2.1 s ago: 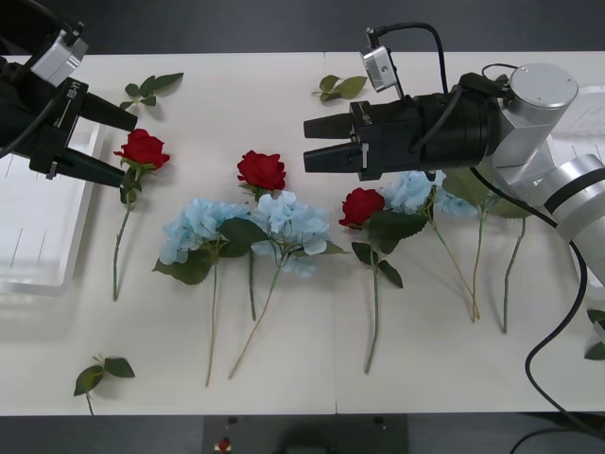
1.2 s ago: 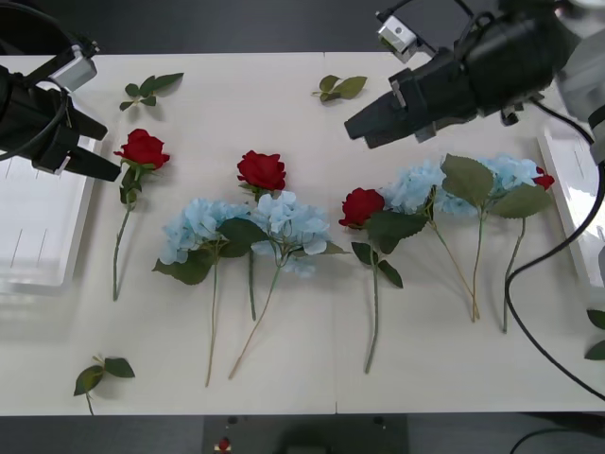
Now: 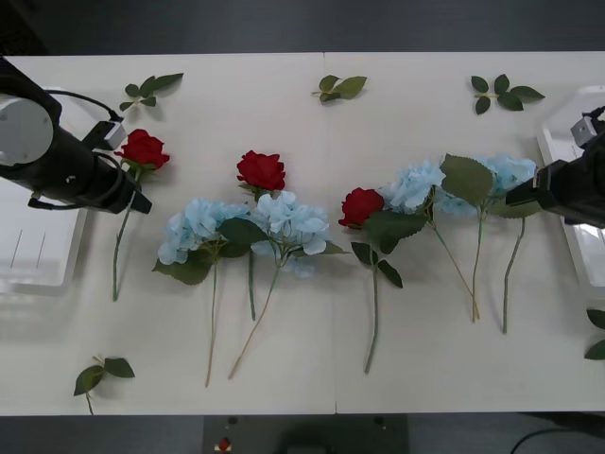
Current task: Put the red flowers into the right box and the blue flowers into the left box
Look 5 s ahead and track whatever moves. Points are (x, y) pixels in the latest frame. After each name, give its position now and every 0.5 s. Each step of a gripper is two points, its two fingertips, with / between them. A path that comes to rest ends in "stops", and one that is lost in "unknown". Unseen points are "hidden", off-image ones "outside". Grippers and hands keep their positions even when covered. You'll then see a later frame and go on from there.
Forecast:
red rose: (135, 189) (135, 189) (135, 189) (135, 189) (138, 188) (154, 175) (169, 139) (204, 115) (267, 85) (323, 66) (340, 60)
red rose: (524, 223) (524, 223) (524, 223) (524, 223) (523, 223) (532, 213) (576, 170) hidden hidden (600, 149) (600, 149)
robot's left gripper: (146, 207)/(102, 199) (156, 199)/(109, 190) (161, 200)/(115, 194) (160, 204)/(115, 199) (143, 208)/(139, 207) (151, 186)/(151, 186) (167, 159)/(167, 159) (196, 143)/(195, 143) (279, 97)/(279, 97) (332, 84)/(332, 84) (348, 73)/(348, 73)
robot's right gripper: (512, 200)/(564, 217) (530, 226)/(583, 242) (528, 236)/(580, 252) (496, 236)/(544, 252) (510, 243)/(517, 245) (512, 237)/(512, 237) (600, 174)/(601, 174) outside outside outside (558, 141)/outside

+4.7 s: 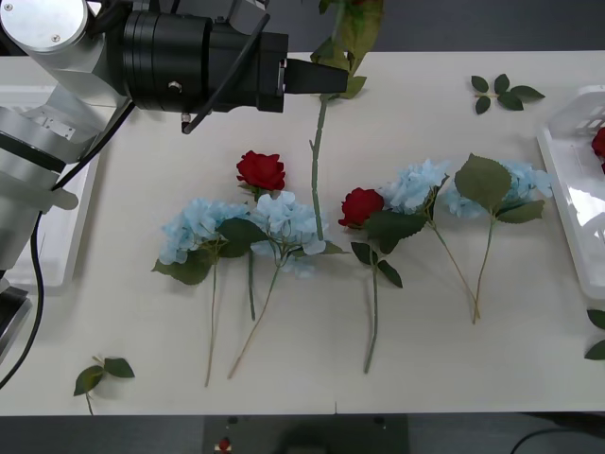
red rose: (338, 62) (341, 59) (341, 59) (341, 59) (341, 59) (341, 59) (339, 59) (345, 61) (357, 63) (414, 59) (518, 64)
robot's left gripper: (346, 78)/(345, 78) (348, 73)/(348, 73) (348, 73)/(348, 73) (348, 73)/(348, 73) (348, 73)/(348, 73) (348, 73)/(348, 73) (348, 73)/(348, 73) (348, 73)/(348, 73) (354, 76)/(344, 71) (356, 76)/(343, 70) (323, 84)/(307, 72)
robot's right gripper: outside (518, 114)/(552, 130) (462, 103)/(469, 116) (402, 151)/(402, 141) (312, 178)/(325, 154) (263, 177)/(284, 154) (259, 169)/(265, 162) (264, 163)/(264, 163) (265, 156)/(265, 156) (335, 148)/(335, 148) (483, 147)/(483, 147)

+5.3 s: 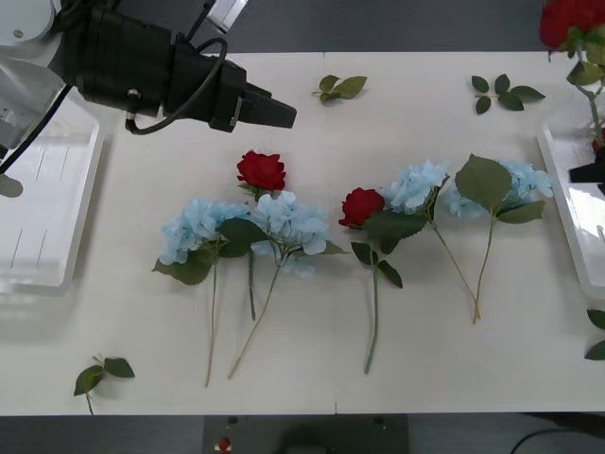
blue hydrangea: (203, 257) (203, 257) (203, 257) (203, 257) (203, 257) (203, 257) (203, 257) (207, 256) (187, 216) (149, 150) (57, 107)
robot's left gripper: (290, 116)/(269, 100) (254, 159)/(216, 150) (222, 222)/(175, 220) (192, 249)/(141, 245) (210, 279)/(159, 267) (228, 293)/(179, 283) (235, 296)/(188, 283) (220, 292)/(202, 287) (210, 277)/(210, 277) (161, 197)/(161, 197) (55, 152)/(55, 152)
robot's right gripper: (577, 175)/(578, 175) outside outside outside outside (552, 207)/(596, 211) (498, 227)/(540, 238) (446, 212)/(489, 219) (450, 225)/(495, 227) (456, 222)/(501, 224) (490, 223)/(539, 222)

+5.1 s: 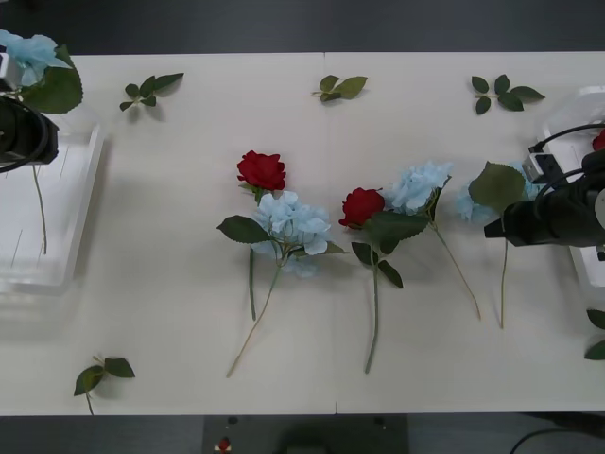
blue hydrangea: (36, 99) (7, 80) (17, 113) (27, 146) (30, 161) stops
blue hydrangea: (504, 212) (504, 212) (501, 211) (499, 210) (493, 195) (492, 143) (450, 91) (378, 66) (329, 47) (305, 40) (303, 40)
robot's left gripper: (33, 151)/(32, 151) outside outside (6, 171)/outside (51, 163)/outside (140, 164)/(98, 146) (215, 156)/(175, 135) (222, 169)/(199, 143) (208, 195)/(203, 158) (230, 223)/(228, 185) (238, 210)/(238, 205)
robot's right gripper: (490, 232)/(538, 229) (480, 236)/(526, 234) (466, 240)/(512, 237) (478, 242)/(494, 241) (486, 235)/(486, 235) (487, 180)/(488, 180) (438, 130)/(438, 130) (342, 97)/(342, 97) (287, 71)/(287, 71) (262, 63)/(262, 63) (258, 65)/(258, 66)

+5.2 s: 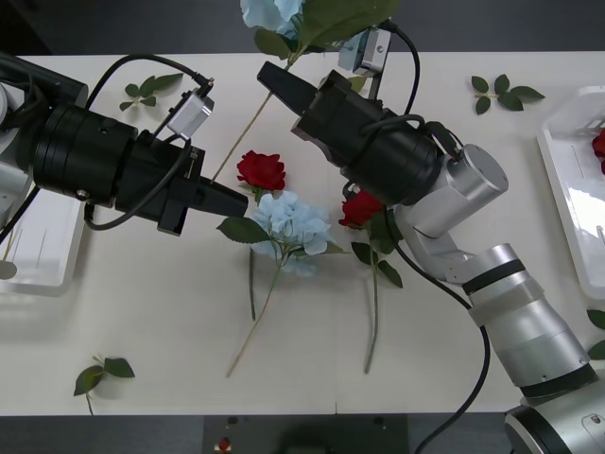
blue hydrangea: (302, 40) (304, 42) (281, 34) (128, 30) (75, 63) (22, 96) (18, 125) (25, 154) (33, 184) (33, 187) (33, 189)
blue hydrangea: (420, 214) (420, 214) (420, 214) (420, 214) (422, 213) (425, 212) (425, 213) (424, 215) (423, 217) (423, 220) (430, 195)
robot's left gripper: (244, 208)/(244, 208) (245, 208)/(245, 207) (212, 188)/(212, 188) (74, 160)/(74, 159) outside outside outside outside outside outside (109, 202)/(57, 182)
robot's right gripper: (259, 64)/(259, 64) (253, 69)/(256, 77) (251, 69)/(257, 80) (299, 141)/(314, 132) (376, 183)/(411, 176) (451, 205)/(490, 176) (445, 228)/(479, 195) (444, 231)/(477, 199) (426, 251)/(456, 218) (423, 246)/(437, 231) (429, 222)/(430, 221)

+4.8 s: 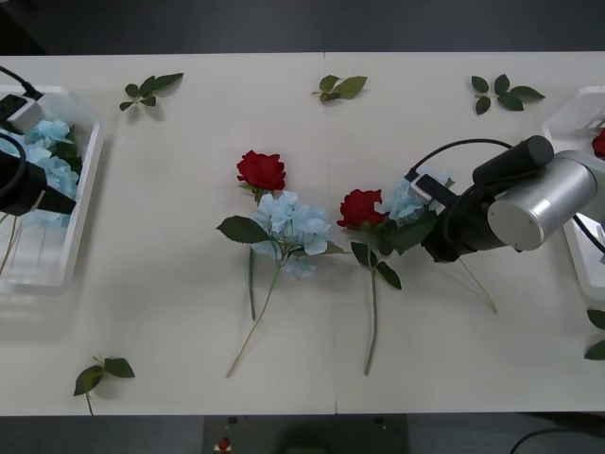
blue hydrangea: (423, 221) (441, 155) (420, 79) (365, 46) (287, 40) (265, 36) (265, 36) (266, 36) (255, 36) (196, 38) (115, 36)
robot's left gripper: (64, 206)/(16, 187) (163, 211)/(109, 193) (205, 207)/(151, 197) (235, 209)/(188, 196) (211, 197)/(189, 180) (200, 200)/(192, 174) (223, 195)/(218, 184) (232, 188)/(232, 188) (233, 187)/(233, 187) (133, 167)/(133, 167) (1, 144)/(1, 144)
robot's right gripper: (430, 237)/(430, 237) (437, 180)/(437, 180) (416, 112)/(416, 112) (352, 82)/(352, 82) (264, 61)/(264, 61) (237, 55)/(237, 56) (238, 52)/(238, 53) (238, 51)/(238, 52) (231, 48)/(242, 58) (228, 42)/(244, 58) (325, 116)/(335, 109)

